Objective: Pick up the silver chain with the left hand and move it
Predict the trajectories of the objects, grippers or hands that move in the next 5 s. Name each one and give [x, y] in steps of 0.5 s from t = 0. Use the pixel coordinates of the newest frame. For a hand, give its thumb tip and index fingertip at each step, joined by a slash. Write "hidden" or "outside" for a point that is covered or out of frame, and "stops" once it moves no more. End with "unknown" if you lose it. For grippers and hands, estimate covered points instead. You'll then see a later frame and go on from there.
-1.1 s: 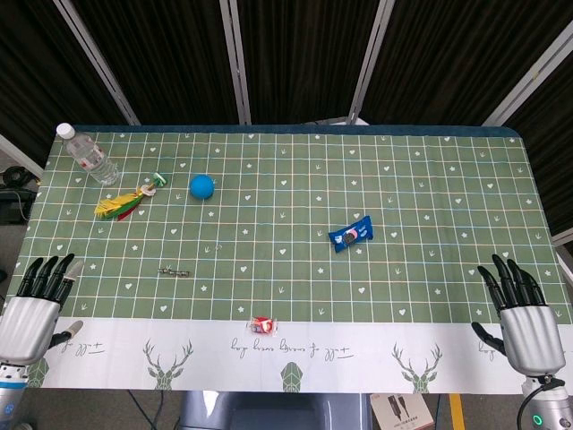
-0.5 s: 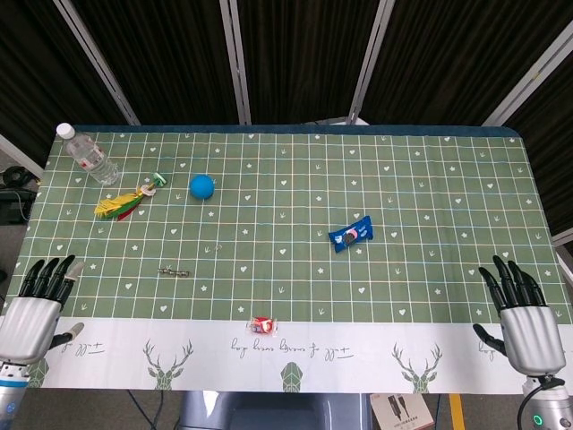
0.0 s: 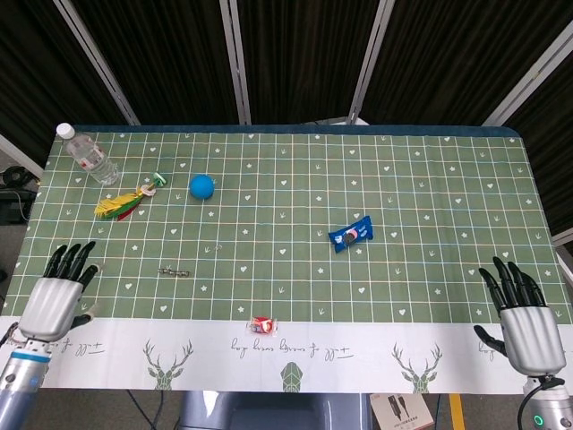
silver chain: [174, 272] [174, 272] [174, 272] [174, 272] [174, 272] [174, 272] [174, 271] [182, 254] [194, 243] stops
left hand: [96, 309]/[99, 265] [133, 283]/[135, 252] [142, 280]/[145, 254] [150, 278]/[153, 255] [158, 276]/[160, 260] [160, 274]/[162, 263] [159, 272]/[161, 263] [167, 253]/[169, 245] [179, 244]/[183, 236] [180, 244]/[187, 234] [181, 245]/[189, 234]

